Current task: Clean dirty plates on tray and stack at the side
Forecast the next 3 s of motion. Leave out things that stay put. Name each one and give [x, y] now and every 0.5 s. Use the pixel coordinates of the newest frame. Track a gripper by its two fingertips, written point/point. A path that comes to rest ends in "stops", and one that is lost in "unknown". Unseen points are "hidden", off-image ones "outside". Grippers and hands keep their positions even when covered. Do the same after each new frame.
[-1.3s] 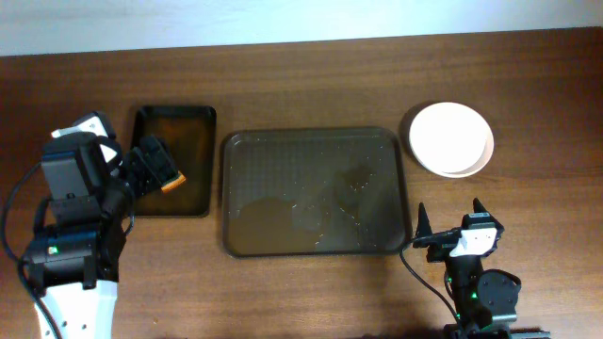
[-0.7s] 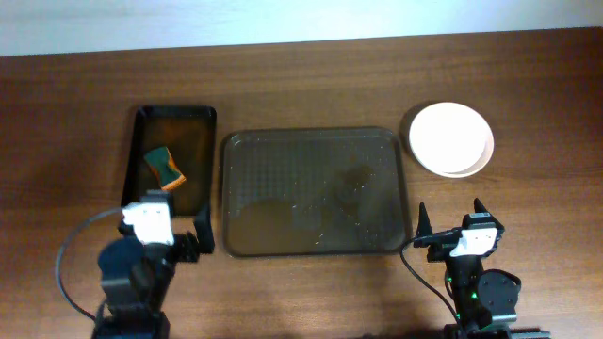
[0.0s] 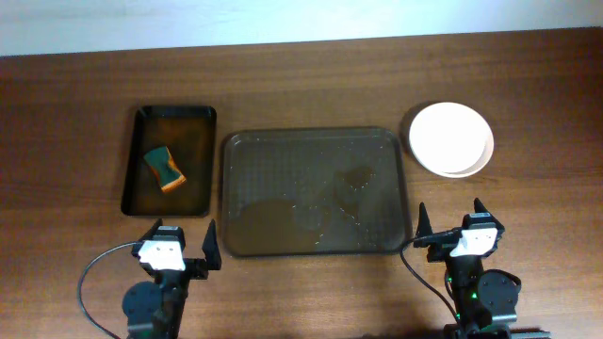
robot's left gripper: [158, 223]/[207, 223] [144, 221]/[198, 221] [137, 224]/[190, 219] stops

